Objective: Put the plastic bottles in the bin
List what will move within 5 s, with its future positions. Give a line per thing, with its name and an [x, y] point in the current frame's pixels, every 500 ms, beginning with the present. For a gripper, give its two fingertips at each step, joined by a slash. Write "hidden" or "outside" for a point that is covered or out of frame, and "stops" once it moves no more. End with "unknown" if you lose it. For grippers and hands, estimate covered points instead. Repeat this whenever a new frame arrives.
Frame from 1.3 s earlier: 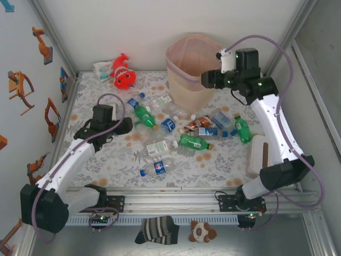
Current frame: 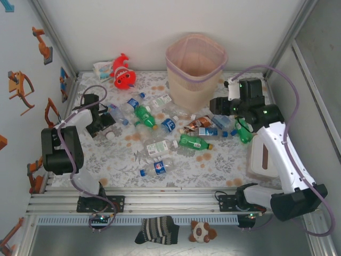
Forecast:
clear bottle with white label and red neck ring: [104, 127] [103, 124] [103, 121] [102, 118] [126, 119] [150, 119] [153, 121] [156, 122] [162, 117] [169, 107] [186, 79]
robot's left gripper: [98, 132]/[111, 124] [99, 132]/[110, 125] [96, 130]/[107, 123] [100, 122]/[110, 117] [124, 111]/[134, 115] [144, 120]/[150, 131] [148, 122]/[154, 133] [148, 121]/[154, 133] [148, 119]/[154, 134] [144, 117]/[152, 132] [139, 119]/[148, 134]
robot's right gripper: [211, 104]/[223, 103] [212, 105]/[224, 104] [212, 105]/[224, 103] [209, 104]/[221, 103] [199, 100]/[209, 100] [178, 104]/[187, 102] [160, 115]/[169, 113] [157, 117]/[164, 116] [158, 116]/[164, 115] [171, 103]/[178, 102] [192, 71]/[200, 70]

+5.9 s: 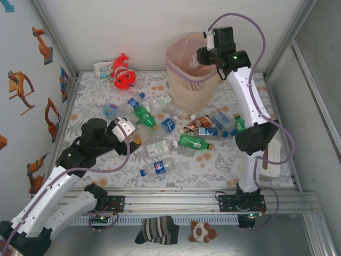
robot's left gripper: [128, 124]/[139, 139] [126, 127]/[137, 141] [127, 125]/[138, 140] [125, 125]/[138, 138] [120, 123]/[135, 131] [122, 128]/[138, 132] [127, 131]/[142, 134] [128, 132]/[143, 136] [130, 133]/[144, 136] [149, 146]/[158, 156] [156, 155]/[159, 170]
robot's right gripper: [201, 54]/[209, 53] [197, 62]/[205, 60] [193, 68]/[203, 66] [195, 59]/[209, 56] [201, 50]/[215, 50] [204, 78]/[217, 78] [205, 100]/[217, 101] [201, 118]/[212, 118] [197, 134]/[207, 133] [193, 140]/[203, 138] [199, 132]/[209, 131]

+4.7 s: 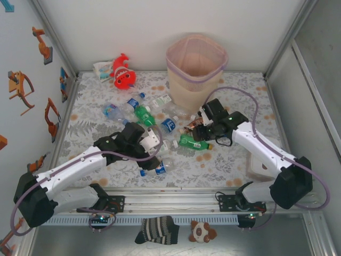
clear Pepsi bottle with blue cap: [158, 168] [158, 168] [157, 167] [165, 157] [172, 147] [176, 138] [176, 134] [177, 132] [184, 115] [200, 81] [206, 55]
robot's left gripper: [152, 149]/[159, 162] [156, 161]/[158, 176] [156, 164]/[158, 175] [161, 157]/[162, 166] [172, 144]/[174, 154] [180, 139]/[179, 150] [180, 137]/[180, 149] [174, 130]/[175, 148] [152, 118]/[161, 133] [119, 113]/[134, 121] [120, 121]/[133, 129]
robot's right gripper: [196, 136]/[205, 134] [200, 132]/[209, 130] [201, 134]/[210, 132] [201, 130]/[211, 129] [193, 126]/[201, 120] [181, 139]/[183, 122] [172, 140]/[173, 127] [172, 138]/[173, 126] [175, 117]/[182, 108] [195, 75]/[205, 71] [202, 43]/[213, 41]

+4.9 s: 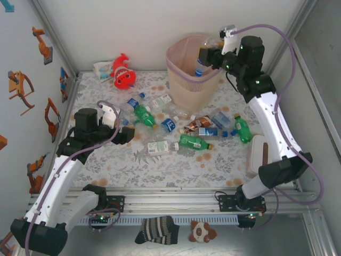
clear Pepsi bottle with blue cap: [205, 56] [207, 52] [209, 55] [210, 58] [205, 70] stops
robot's left gripper: [120, 121]/[133, 129] [119, 121]/[132, 130] [119, 121]/[133, 129] [118, 121]/[132, 129] [118, 121]/[132, 129] [119, 121]/[133, 129] [129, 122]/[140, 130] [154, 128]/[163, 137] [162, 136]/[169, 147] [159, 138]/[166, 150] [156, 142]/[163, 154]
robot's right gripper: [200, 49]/[211, 46] [203, 43]/[215, 43] [202, 53]/[214, 53] [204, 51]/[215, 50] [203, 53]/[217, 52] [208, 42]/[224, 41] [214, 53]/[230, 52] [226, 73]/[243, 72] [230, 82]/[247, 82] [230, 84]/[247, 84] [229, 84]/[246, 84]

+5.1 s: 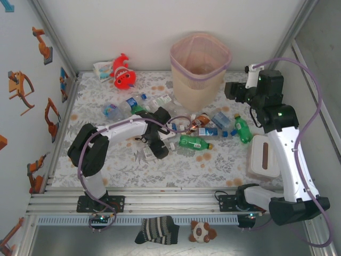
clear bottle with pale green label and white cap: [156, 151] [155, 151] [155, 151] [156, 148] [163, 137] [170, 122] [176, 113] [177, 109] [183, 101] [188, 93] [192, 81]
robot's left gripper: [155, 142]/[162, 155] [152, 145]/[159, 157] [150, 150]/[157, 161] [153, 148]/[158, 157] [159, 136]/[166, 145] [164, 121]/[172, 130] [175, 113]/[182, 122] [175, 112]/[183, 121] [176, 112]/[183, 120] [175, 109]/[184, 120] [166, 109]/[176, 120]
robot's right gripper: [229, 85]/[246, 84] [229, 86]/[246, 86] [229, 86]/[246, 86] [228, 86]/[244, 86] [218, 92]/[231, 92] [208, 95]/[217, 95] [191, 101]/[199, 101] [176, 108]/[184, 107] [176, 109]/[182, 108] [181, 102]/[187, 102] [198, 71]/[205, 71]

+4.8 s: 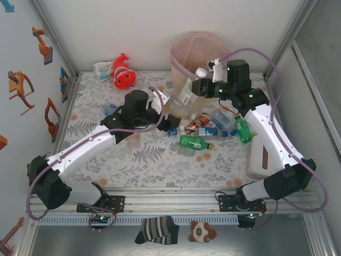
clear bottle with pale green label and white cap: [191, 89] [195, 70] [199, 52] [191, 57] [186, 63] [192, 62] [198, 67] [201, 69] stops
robot's left gripper: [171, 107]/[181, 118] [161, 113]/[171, 124] [153, 115]/[164, 126] [150, 119]/[161, 129] [148, 122]/[160, 132] [147, 122]/[159, 132] [146, 121]/[158, 131] [138, 122]/[152, 129] [128, 124]/[144, 128] [124, 131]/[140, 132] [127, 134]/[141, 134]
robot's right gripper: [190, 86]/[196, 86] [207, 48]/[213, 49] [200, 42]/[206, 44] [189, 54]/[194, 55] [183, 66]/[188, 65] [184, 68]/[195, 65] [194, 52]/[207, 50] [199, 54]/[210, 53] [209, 75]/[220, 74] [215, 92]/[226, 91] [214, 95]/[225, 94]

